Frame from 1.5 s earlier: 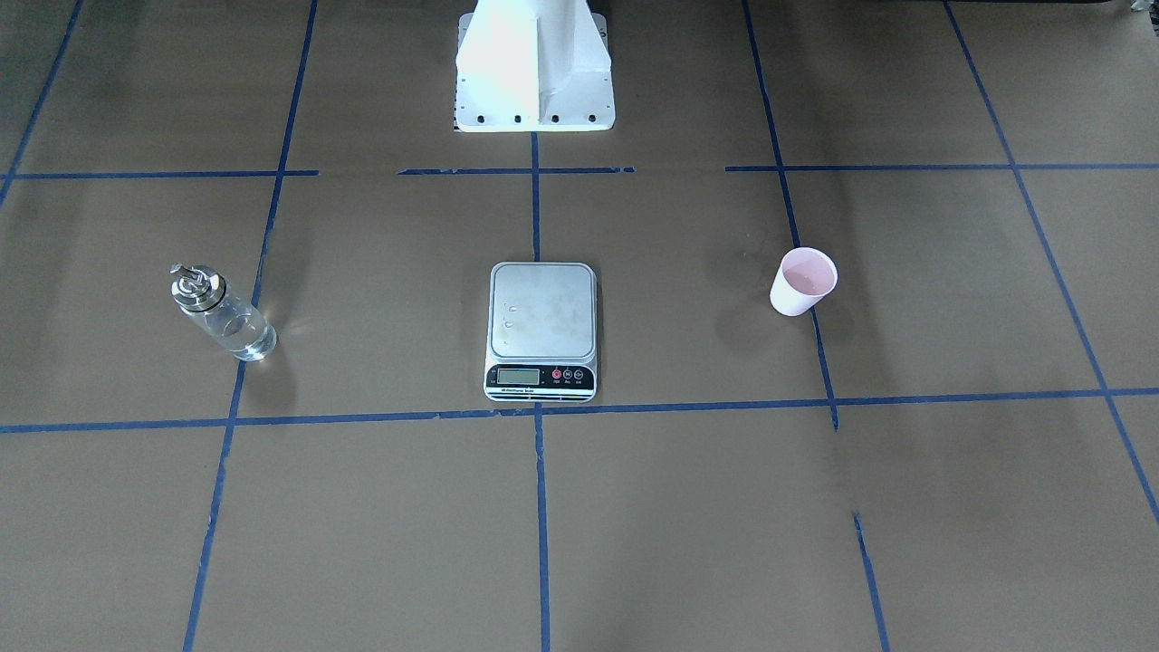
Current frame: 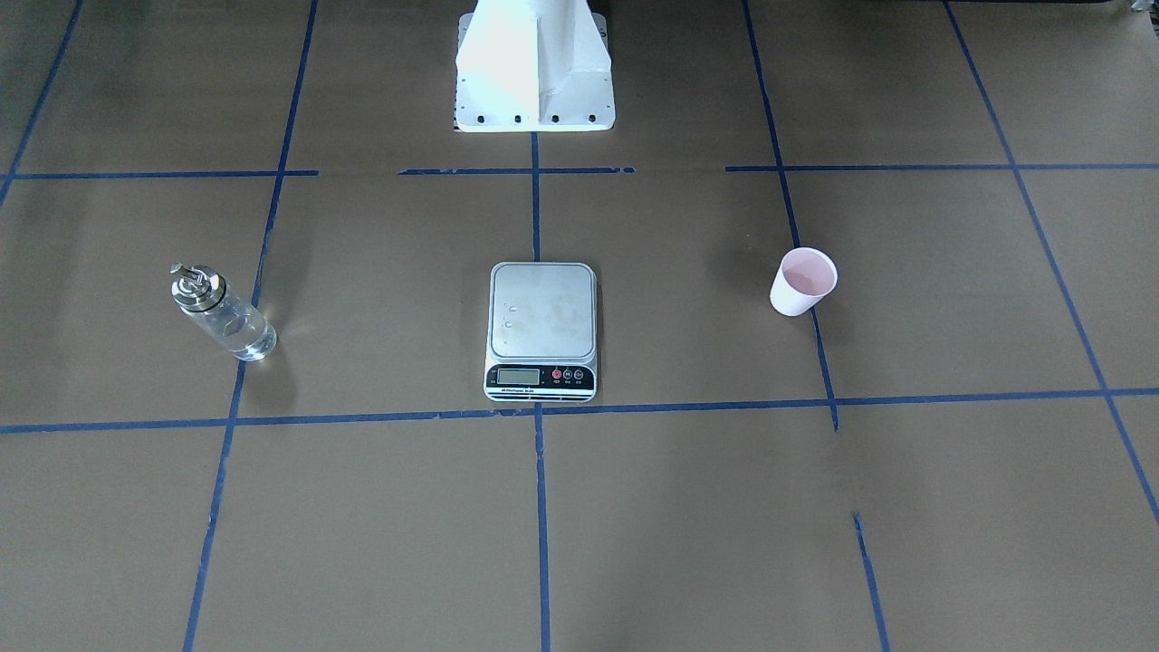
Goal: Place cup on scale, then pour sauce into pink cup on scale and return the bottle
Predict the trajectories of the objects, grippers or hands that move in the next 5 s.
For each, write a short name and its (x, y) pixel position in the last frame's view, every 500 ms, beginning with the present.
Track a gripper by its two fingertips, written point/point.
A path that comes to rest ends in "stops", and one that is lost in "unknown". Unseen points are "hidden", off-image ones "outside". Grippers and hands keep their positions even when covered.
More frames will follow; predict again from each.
pink cup: (802, 283) (802, 283) (802, 283) (802, 283) (802, 283) (802, 283) (802, 283) (802, 283) (800, 281) (764, 266) (729, 250)
robot's left gripper: outside outside/(1094, 209) (1056, 230)/(990, 216) (953, 235)/(895, 235) (905, 239)/(849, 242) (878, 258)/(822, 262) (871, 265)/(815, 270) (856, 271)/(801, 275) (845, 276)/(802, 278) (825, 277)/(823, 277) (805, 247)/(803, 247)

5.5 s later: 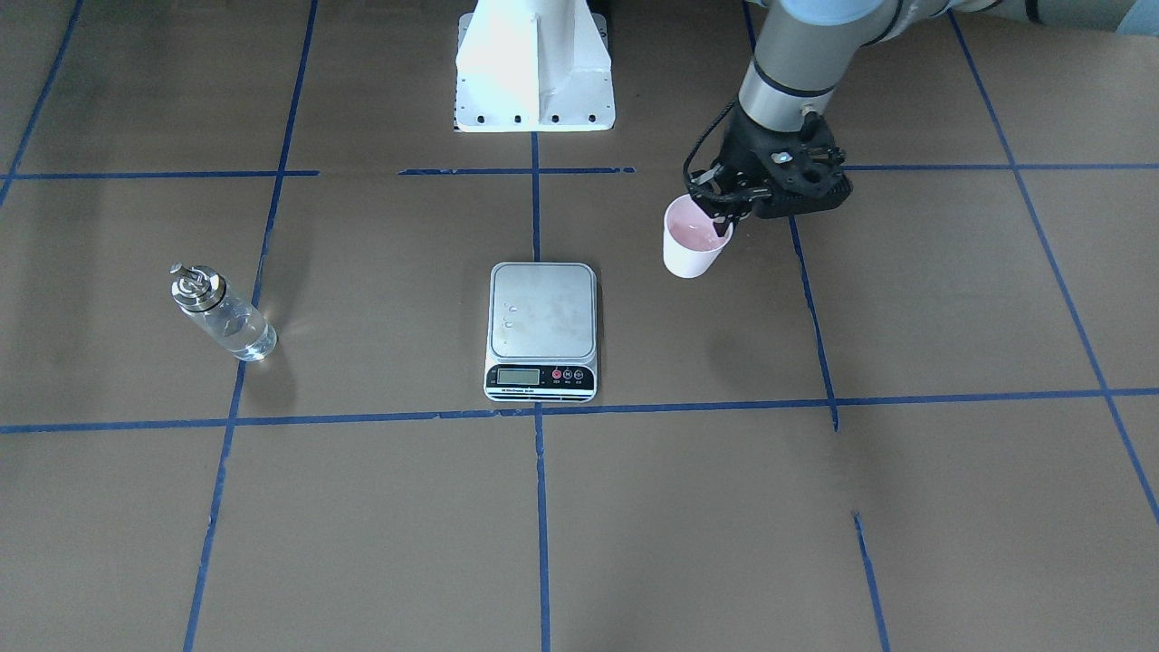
pink cup: (695, 235) (601, 259) (561, 273) (552, 280) (542, 287) stops
robot's left gripper: (720, 233)/(717, 233) (615, 252)/(612, 252) (575, 274)/(573, 274) (569, 281)/(567, 282) (582, 275)/(549, 285) (628, 258)/(562, 270) (735, 226)/(661, 227) (836, 220)/(758, 214) (953, 231)/(868, 216) (1096, 241)/(1002, 218) outside/(1118, 222)
robot's right gripper: outside outside outside outside outside (50, 187)/outside (176, 185)/(101, 180) (233, 184)/(162, 182) (221, 193)/(146, 191) (246, 216)/(174, 216) (242, 242)/(174, 246)

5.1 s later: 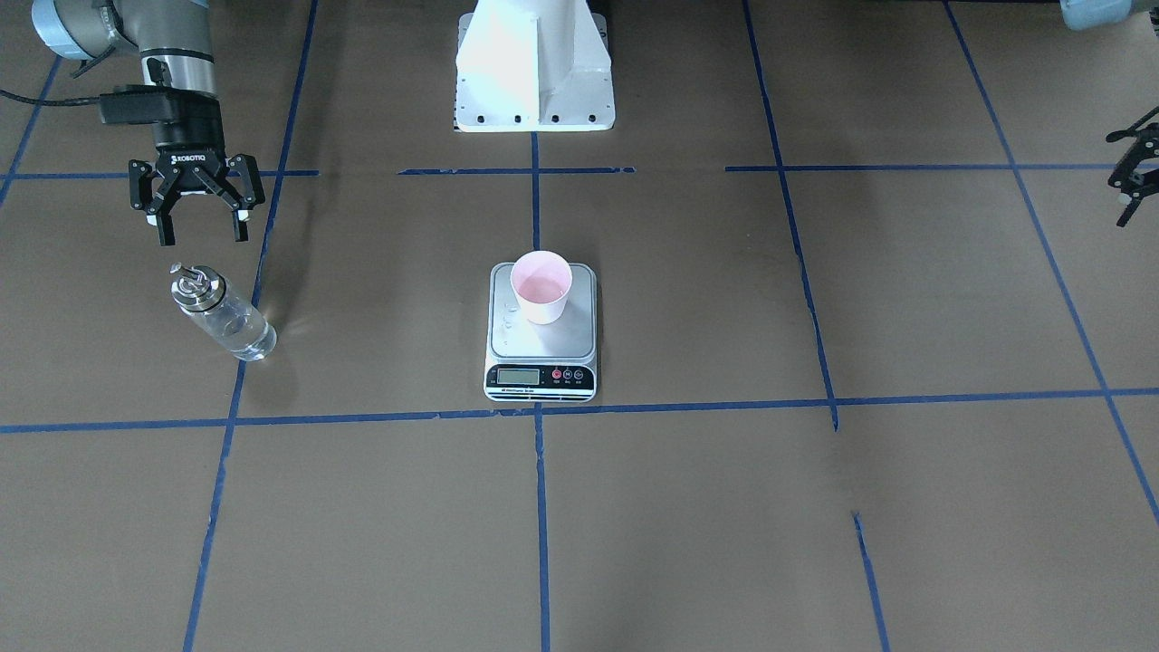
clear glass bottle with metal spout: (226, 315) (226, 315) (226, 315) (226, 315) (226, 315) (226, 315) (226, 315) (225, 315) (225, 314) (225, 295) (226, 277)
robot's left gripper: outside/(1128, 224) outside outside outside outside outside outside stops
robot's right gripper: (241, 242)/(172, 246) (233, 248)/(163, 251) (242, 262)/(172, 264) (263, 269)/(192, 271) (262, 273)/(190, 275) (263, 293)/(190, 293) (257, 305)/(183, 304) (268, 325)/(194, 324) (259, 339)/(194, 338) (255, 321)/(197, 326) (252, 290)/(190, 295)

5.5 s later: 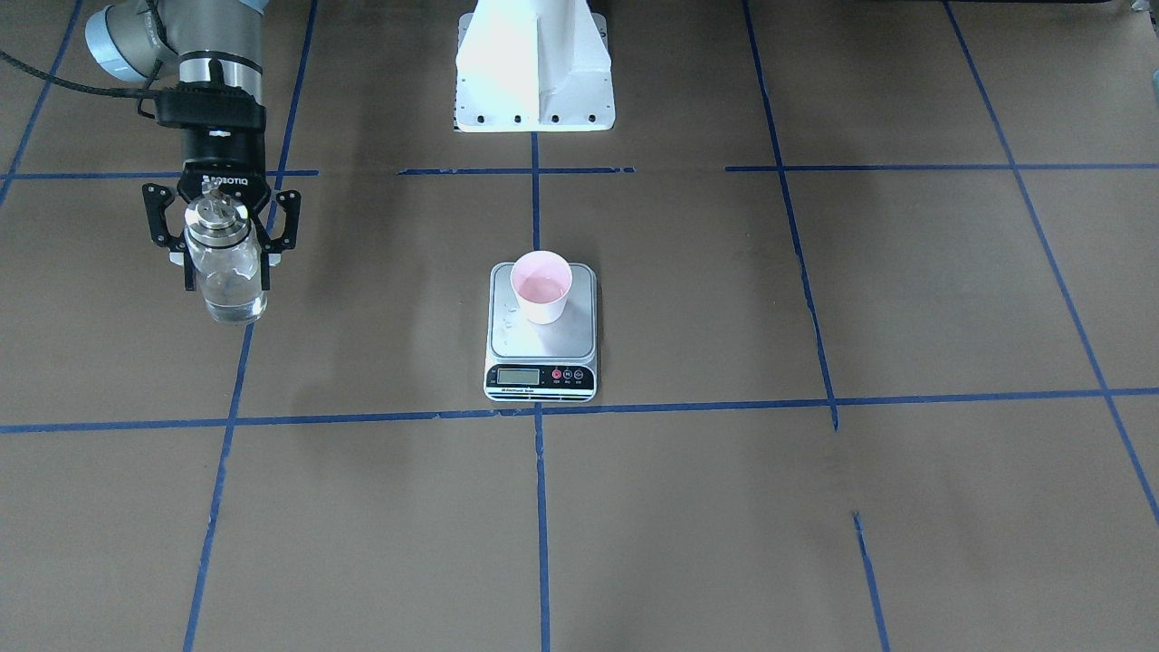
clear glass bottle with metal spout: (226, 259) (273, 258) (319, 257) (348, 256) (366, 264) (373, 269) (377, 271) (386, 275) (395, 279) stops
robot's right gripper: (262, 288)/(196, 288) (305, 297)/(241, 292) (356, 285)/(300, 279) (369, 284)/(323, 270) (386, 295)/(347, 276) (386, 299)/(358, 276) (383, 299)/(366, 275) (403, 311)/(395, 288) stops

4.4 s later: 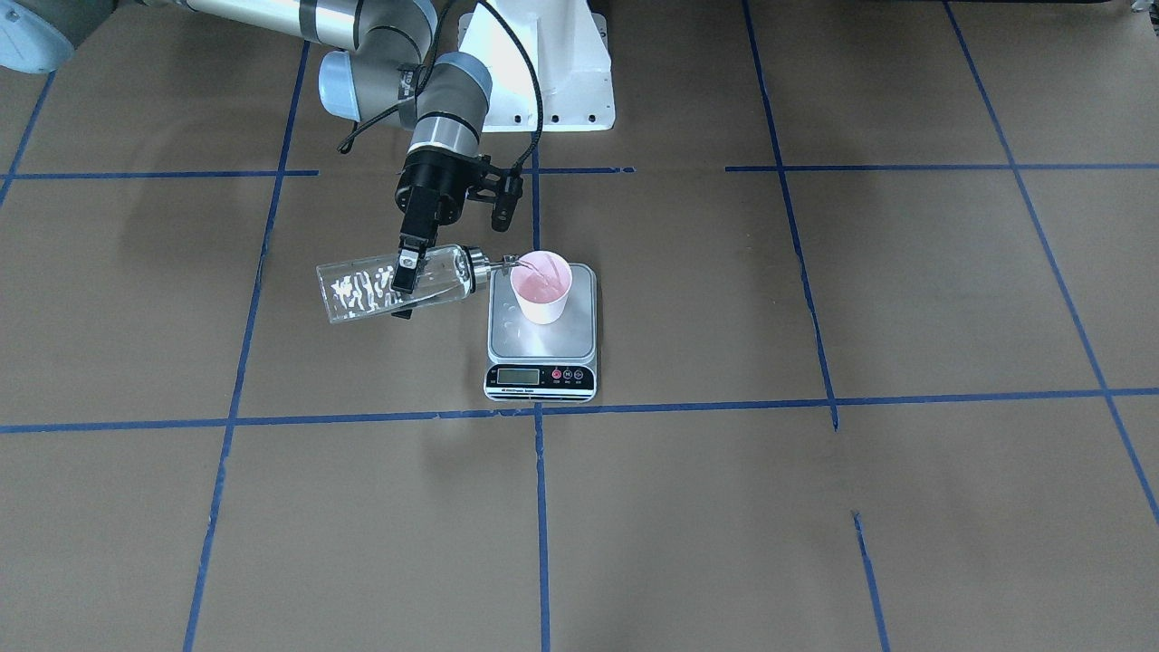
clear glass bottle with metal spout: (402, 283) (402, 283) (400, 283) (400, 281) (401, 277) (400, 273) (399, 269) (386, 268) (369, 268) (307, 287) (232, 310)
robot's right gripper: (401, 312)/(402, 288) (400, 312)/(401, 287) (399, 311)/(400, 287) (398, 310)/(398, 286) (405, 307)/(401, 282) (411, 304)/(402, 278) (412, 301)/(389, 276) (413, 294)/(372, 276) (404, 296)/(351, 289) (317, 312)/(257, 312) (266, 340)/(212, 339)

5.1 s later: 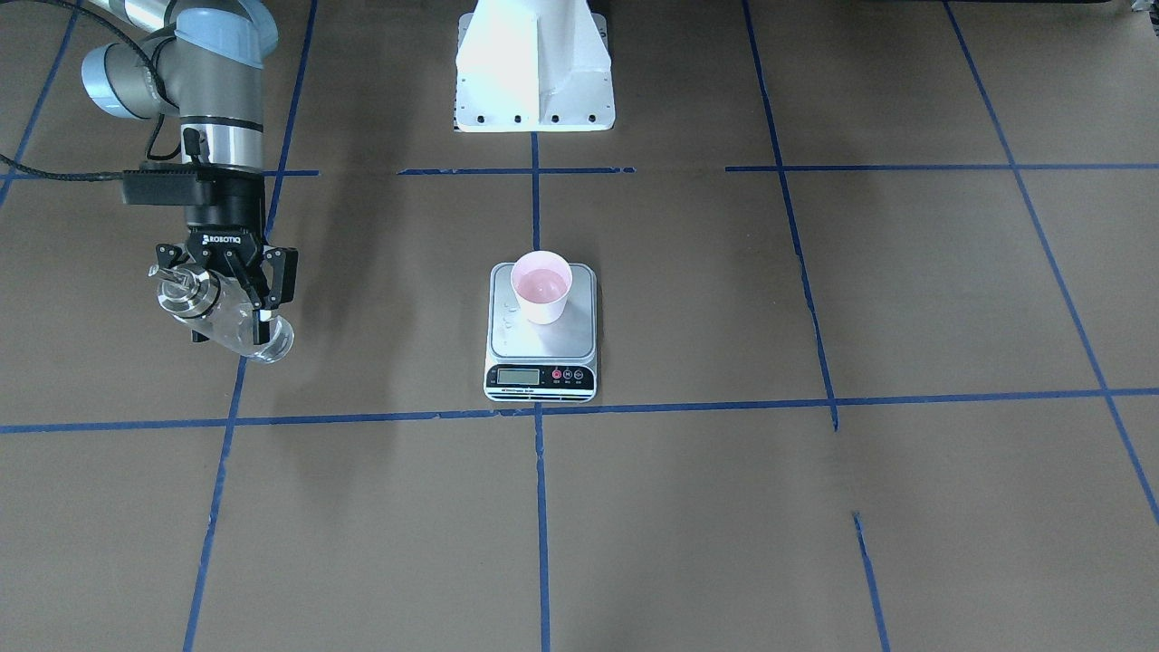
clear glass bottle with metal spout: (223, 313) (204, 325) (187, 335) (194, 328) (200, 321) (206, 316) (212, 312) (217, 308) stops
robot's right gripper: (261, 341)/(207, 340) (218, 359)/(164, 352) (215, 366)/(162, 358) (230, 359)/(179, 352) (230, 349)/(180, 342) (235, 345)/(185, 338) (238, 341)/(188, 334) (244, 337)/(194, 331) stops

